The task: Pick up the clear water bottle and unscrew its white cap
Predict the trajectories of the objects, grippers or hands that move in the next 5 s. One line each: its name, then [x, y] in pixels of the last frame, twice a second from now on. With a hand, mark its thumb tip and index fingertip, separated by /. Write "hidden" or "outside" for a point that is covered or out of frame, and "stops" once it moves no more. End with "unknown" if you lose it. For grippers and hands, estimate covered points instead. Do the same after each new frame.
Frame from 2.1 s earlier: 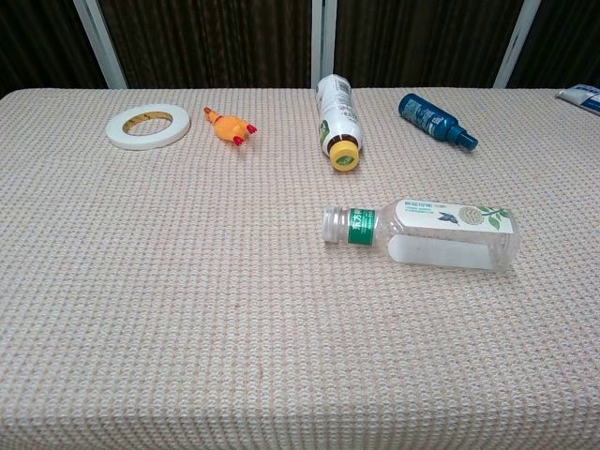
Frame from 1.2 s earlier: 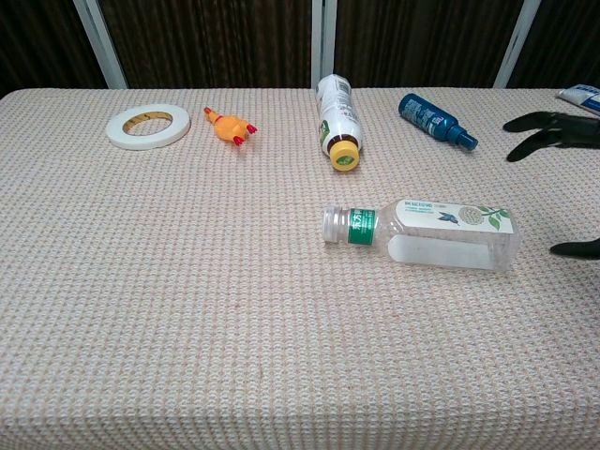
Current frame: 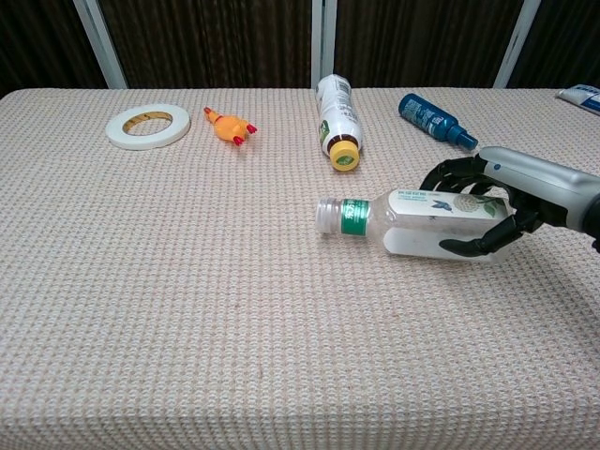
clear plastic bottle with green label: [421, 223] [362, 168] [287, 126] [275, 129] [270, 133] [271, 135] [273, 136] [272, 139] [269, 140] [264, 151] [264, 146]
white translucent bottle cap: [324, 216] [252, 137] [164, 78] [152, 82] [149, 78] [153, 81] [155, 80] [154, 79] [152, 80] [149, 94] [149, 82]
left robot hand: outside outside [89, 123]/[98, 0] [124, 124]/[136, 0] [136, 115]/[148, 0] [137, 110]/[150, 0] [136, 109]/[150, 0] [139, 108]/[151, 0] [136, 109]/[150, 0] [138, 99]/[150, 0] [139, 110]/[150, 0]
right robot hand: [440, 244]/[418, 194] [395, 191]/[367, 137] [334, 154]/[302, 101] [323, 157]/[291, 105] [318, 165]/[286, 114] [318, 166]/[287, 116] [319, 169]/[288, 119] [317, 173]/[286, 123] [316, 174]/[285, 123] [311, 183]/[280, 133] [310, 181]/[279, 131]

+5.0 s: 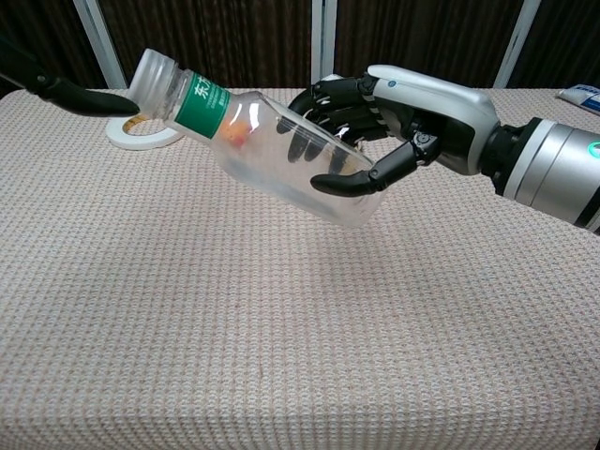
white translucent bottle cap: [149, 82] [152, 78] [154, 73] [150, 90] [155, 78] [151, 83] [152, 81] [153, 88] [153, 88] [163, 70] [159, 68]
left robot hand: [139, 110]/[150, 0] [142, 98]/[153, 0] [136, 102]/[149, 0] [142, 102]/[154, 0] [143, 104]/[155, 0] [149, 99]/[159, 0] [145, 107]/[156, 0] [142, 107]/[154, 0] [142, 107]/[154, 0] [126, 120]/[150, 5] [134, 107]/[171, 33]
right robot hand: [310, 181]/[279, 131] [307, 187]/[276, 138] [310, 184]/[279, 135] [309, 194]/[277, 145] [313, 187]/[282, 139] [312, 191]/[280, 142] [313, 190]/[281, 142] [313, 194]/[282, 145] [314, 194]/[282, 146] [324, 184]/[291, 136] [321, 183]/[288, 135]

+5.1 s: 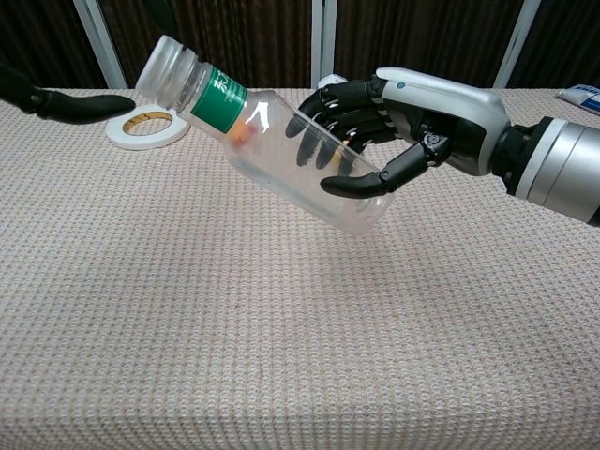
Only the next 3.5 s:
clear plastic bottle with green label: [273, 143] [271, 144] [272, 142] [319, 139] [372, 137] [383, 155] [352, 198] [350, 206]
white translucent bottle cap: [158, 67] [158, 68] [156, 64] [116, 84] [104, 152] [140, 230] [154, 232] [154, 232]
left robot hand: [135, 104]/[175, 38] [140, 91]/[180, 48] [139, 87]/[176, 43] [102, 105]/[135, 64] [68, 163]/[101, 119] [57, 228]/[96, 177] outside outside
right robot hand: [321, 183]/[288, 135] [319, 184]/[286, 137] [319, 182]/[287, 135] [362, 172]/[330, 126] [409, 162]/[378, 115] [416, 175]/[384, 128] [392, 202]/[349, 137] outside

